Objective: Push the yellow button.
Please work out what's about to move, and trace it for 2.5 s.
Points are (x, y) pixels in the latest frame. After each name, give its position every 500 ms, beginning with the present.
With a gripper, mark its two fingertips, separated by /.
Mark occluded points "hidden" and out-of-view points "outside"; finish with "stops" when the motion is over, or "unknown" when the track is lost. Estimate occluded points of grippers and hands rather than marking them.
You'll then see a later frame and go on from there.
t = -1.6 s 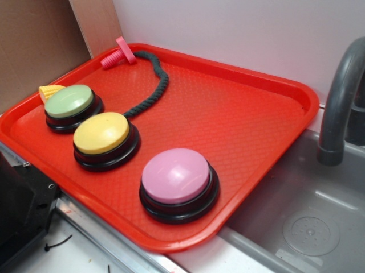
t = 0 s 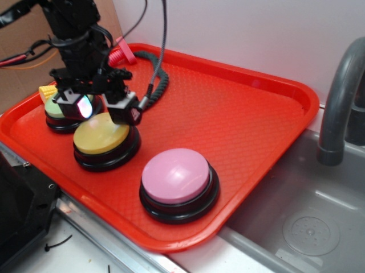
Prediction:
yellow button with black base: (107, 142) (103, 146) (99, 150) stops
robot's right gripper: (89, 115)/(129, 117) (96, 124)/(135, 127) (78, 101)/(118, 106) (67, 87)/(108, 90) (59, 76)/(102, 78) (55, 68)/(98, 70)

